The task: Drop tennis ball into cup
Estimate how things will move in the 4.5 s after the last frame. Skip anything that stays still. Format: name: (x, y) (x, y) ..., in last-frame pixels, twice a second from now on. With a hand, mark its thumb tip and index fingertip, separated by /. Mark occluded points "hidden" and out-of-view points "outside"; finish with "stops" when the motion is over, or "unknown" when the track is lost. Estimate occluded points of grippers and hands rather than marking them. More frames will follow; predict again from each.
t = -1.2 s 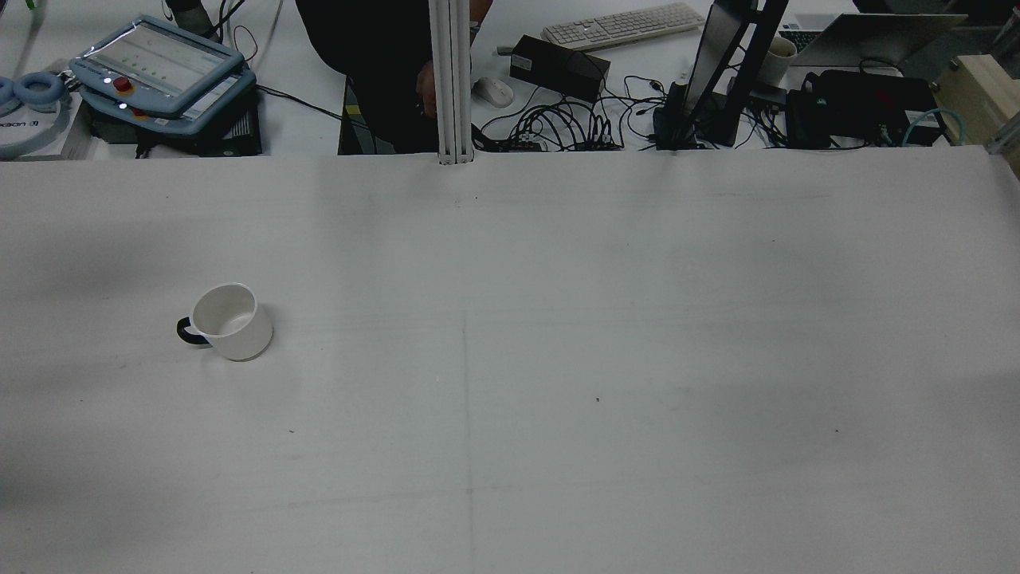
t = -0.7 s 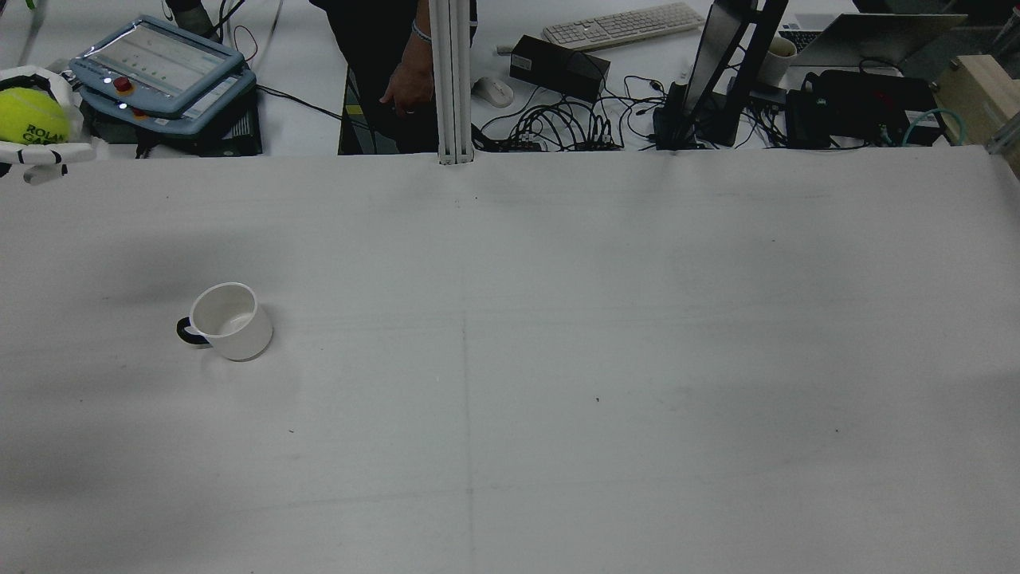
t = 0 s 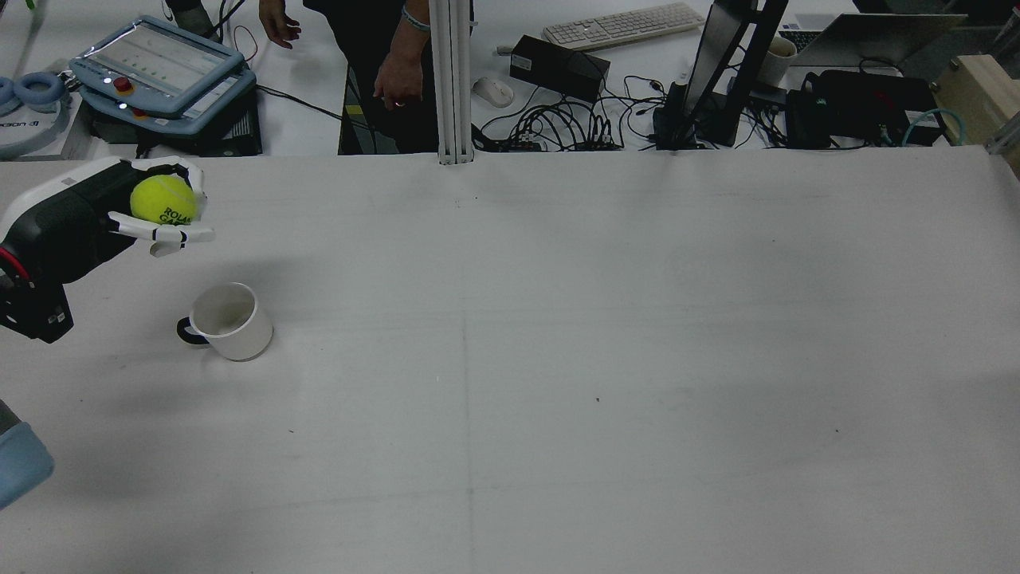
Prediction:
yellow tennis ball: (163, 203) (179, 227) (181, 231) (178, 234) (174, 237) (171, 239) (175, 246) (196, 275) (217, 303) (233, 325)
five-fingered robot hand: (212, 233)/(202, 199) (225, 259)/(215, 227) (226, 261)/(218, 231) (222, 265)/(221, 218) (216, 268)/(224, 204) (212, 271)/(224, 188) (213, 265)/(212, 168) (208, 253)/(211, 164) (204, 242)/(211, 160) (201, 233)/(210, 156)
human hand on the left: (300, 24)/(292, 46) (334, 58)/(326, 67) (326, 59)/(319, 70) stops
human hand on the right: (375, 96)/(387, 110) (399, 94)/(418, 104) stops

